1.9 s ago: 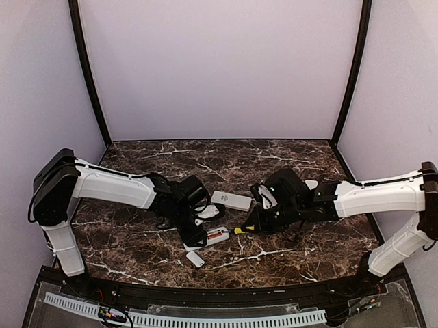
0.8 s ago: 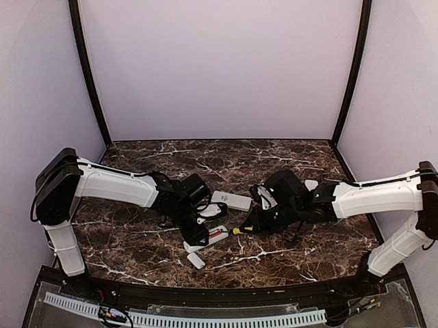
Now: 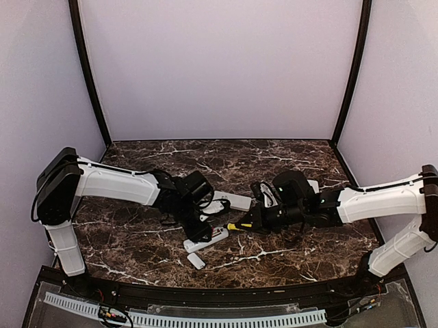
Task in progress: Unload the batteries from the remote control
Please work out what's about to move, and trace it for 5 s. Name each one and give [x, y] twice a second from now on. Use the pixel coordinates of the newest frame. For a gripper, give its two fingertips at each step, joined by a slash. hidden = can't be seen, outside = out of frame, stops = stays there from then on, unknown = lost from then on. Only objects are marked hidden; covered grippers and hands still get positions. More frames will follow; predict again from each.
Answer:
yellow screwdriver: [235, 226] [236, 226] [245, 227] [248, 224] [240, 228] [237, 232] [235, 232] [235, 233] [234, 233] [232, 232] [235, 225]
oblong white battery cover: [196, 260] [196, 260] [196, 260] [196, 260] [196, 260] [196, 260] [196, 260] [197, 262] [199, 265] [201, 267] [202, 268]
red battery: [214, 234] [224, 255] [238, 283] [247, 299] stops
robot's left gripper: [204, 233]/[209, 241] [194, 232]/[205, 246] [186, 231]/[201, 240] [179, 231]/[196, 231] [177, 235]/[194, 235] [188, 231]/[202, 235] [193, 235]/[203, 239] [196, 237]/[204, 241] [198, 238]/[205, 242] stops
robot's right gripper: [237, 226]/[240, 227] [239, 224]/[241, 225] [248, 226]/[251, 227] [253, 221]/[256, 222] [242, 228]/[245, 228] [239, 232]/[242, 232] [237, 230]/[240, 231] [236, 231]/[239, 232] [236, 230]/[238, 232] [235, 229]/[237, 231] [235, 227]/[237, 229]

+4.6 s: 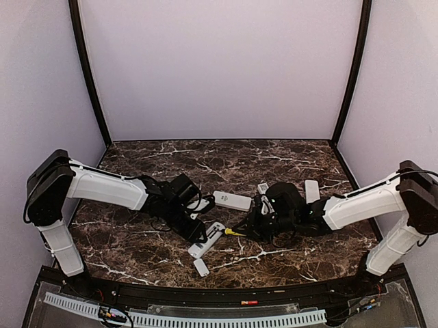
yellow screwdriver: [232, 232] [237, 222] [255, 214] [252, 224] [249, 235] stops
dark metallic battery: [212, 232] [214, 232] [226, 272] [229, 285] stops
robot's left gripper: [199, 238]/[206, 242] [198, 236]/[209, 242] [176, 179]/[192, 180] [144, 176]/[160, 173] [141, 177]/[157, 175] [132, 164]/[149, 160] [120, 154]/[138, 151] stops
robot's right gripper: [234, 229]/[236, 231] [239, 220]/[241, 221] [260, 205]/[263, 207] [253, 226]/[255, 227] [250, 231]/[262, 235] [251, 207]/[273, 209] [240, 198]/[259, 195] [237, 200]/[253, 195] [238, 202]/[251, 196] [232, 210]/[245, 201] [233, 210]/[246, 201]

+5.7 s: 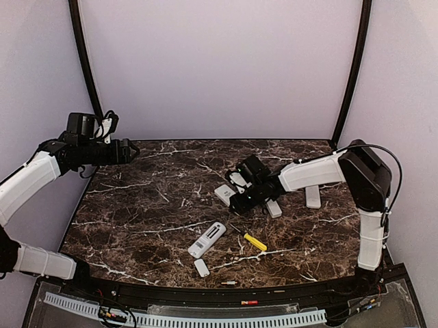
wide white remote: [230, 198] [229, 187] [205, 182] [197, 169] [194, 165] [194, 166] [178, 147] stops
robot's left gripper: [121, 154]/[139, 151] [136, 146]/[152, 142] [177, 163]/[187, 156] [185, 165]/[190, 157] [188, 167]/[190, 163] [189, 167]/[190, 165] [169, 147]/[170, 145] [167, 142]/[167, 141] stops
robot's right gripper: [232, 207]/[243, 201] [231, 198]/[242, 191] [211, 194]/[221, 184] [202, 184]/[212, 172] [200, 180]/[210, 168] [199, 183]/[210, 169] [199, 157]/[222, 149] [196, 150]/[208, 153] [194, 155]/[202, 156] [192, 152]/[199, 154] [193, 153]/[196, 154]

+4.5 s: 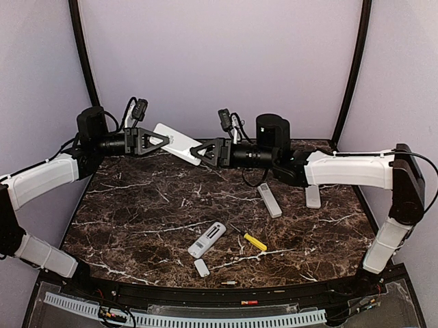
square white battery cover: [196, 154] [196, 155] [196, 155] [197, 156] [197, 158] [198, 159] stops
robot's right gripper: [192, 152]/[199, 154] [193, 153]/[197, 155] [193, 154]/[195, 155] [193, 155]/[196, 156] [194, 157]/[198, 158] [196, 158]/[200, 160] [198, 159]/[201, 160] [199, 160]/[201, 161] [200, 162]/[202, 164] [203, 159]/[207, 162] [200, 163]/[204, 165]

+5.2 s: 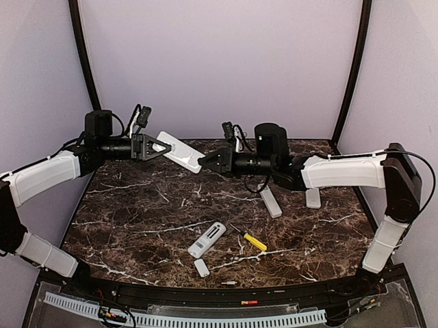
wide white remote: [179, 152] [179, 152] [178, 151] [174, 156] [175, 162] [178, 182] [178, 201] [178, 210] [178, 213] stops
yellow screwdriver: [249, 238] [249, 238] [249, 238] [249, 238] [249, 238] [249, 238] [249, 238] [249, 238] [249, 238] [249, 234] [243, 212]
square white battery cover: [196, 163] [195, 162] [196, 162] [223, 199] [240, 213] [244, 215] stops
robot's left gripper: [170, 150]/[171, 149] [169, 149]/[170, 148] [169, 149]/[170, 149] [166, 153]/[168, 152] [166, 158]/[168, 157] [171, 177]/[173, 175] [171, 200]/[174, 199] [170, 208]/[175, 204] [161, 209]/[174, 206] [154, 203]/[171, 200] [162, 167]/[175, 168]
robot's right gripper: [199, 163]/[202, 164] [200, 162]/[201, 162] [200, 161]/[200, 162] [209, 154]/[209, 154] [227, 178]/[231, 179] [247, 212]/[261, 211] [249, 240]/[263, 236] [249, 245]/[262, 241] [250, 245]/[257, 243] [252, 244]/[255, 243] [245, 221]/[248, 220]

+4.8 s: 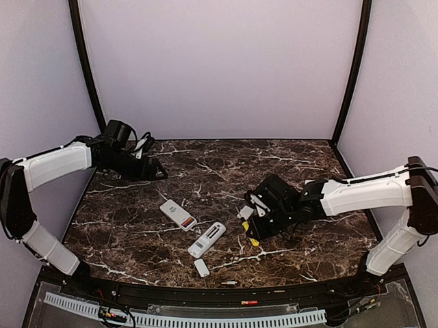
yellow screwdriver: [247, 228] [234, 208] [220, 208] [218, 206] [219, 207] [220, 202] [220, 181] [218, 160] stops
robot's left gripper: [151, 178]/[168, 177] [193, 175]/[198, 177] [203, 181]/[203, 181] [204, 182]/[204, 181] [205, 183]/[205, 183] [206, 181]/[206, 181] [198, 156]/[198, 155] [194, 145]/[194, 145] stops
robot's right gripper: [249, 233]/[252, 232] [232, 211]/[233, 210] [223, 214]/[224, 213] [221, 213]/[222, 213] [222, 213]/[223, 213] [225, 208]/[229, 207] [234, 191]/[241, 193] [229, 172]/[232, 174] [224, 166]/[225, 167] stops

